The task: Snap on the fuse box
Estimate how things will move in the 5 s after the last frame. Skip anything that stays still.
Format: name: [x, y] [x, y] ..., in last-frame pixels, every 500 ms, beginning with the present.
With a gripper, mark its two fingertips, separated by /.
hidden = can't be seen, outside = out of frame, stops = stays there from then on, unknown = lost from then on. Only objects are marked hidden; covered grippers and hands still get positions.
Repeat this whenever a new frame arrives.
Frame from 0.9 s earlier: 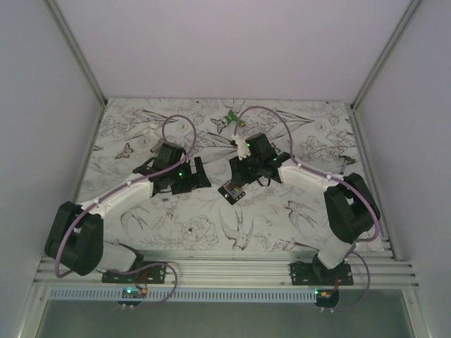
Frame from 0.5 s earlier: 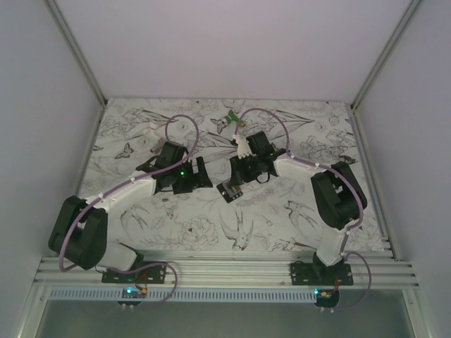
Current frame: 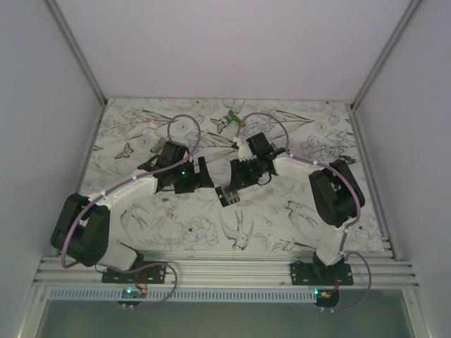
robot's left gripper: [195, 191]/[214, 186] [191, 193]/[211, 189] [176, 194]/[198, 187] [175, 194]/[197, 188] [175, 194]/[197, 188] [176, 195]/[197, 188] [189, 190]/[209, 185] [214, 185]/[224, 183] [222, 189]/[227, 188] stops

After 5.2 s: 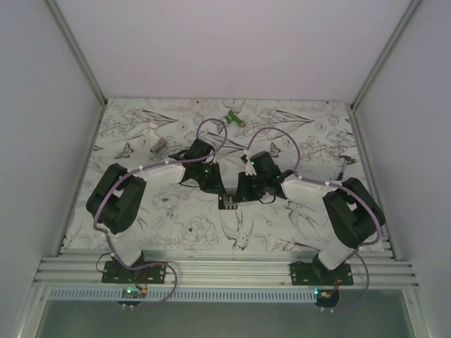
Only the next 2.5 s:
robot's left gripper: [224, 194]/[226, 194] [201, 182]/[218, 181] [142, 187]/[165, 176] [118, 188]/[143, 176] [119, 187]/[143, 177] [137, 178]/[160, 177]
robot's right gripper: [234, 200]/[238, 200] [251, 175]/[270, 172] [286, 165]/[310, 166] [300, 165]/[324, 166] [301, 164]/[325, 164] [297, 168]/[319, 167]

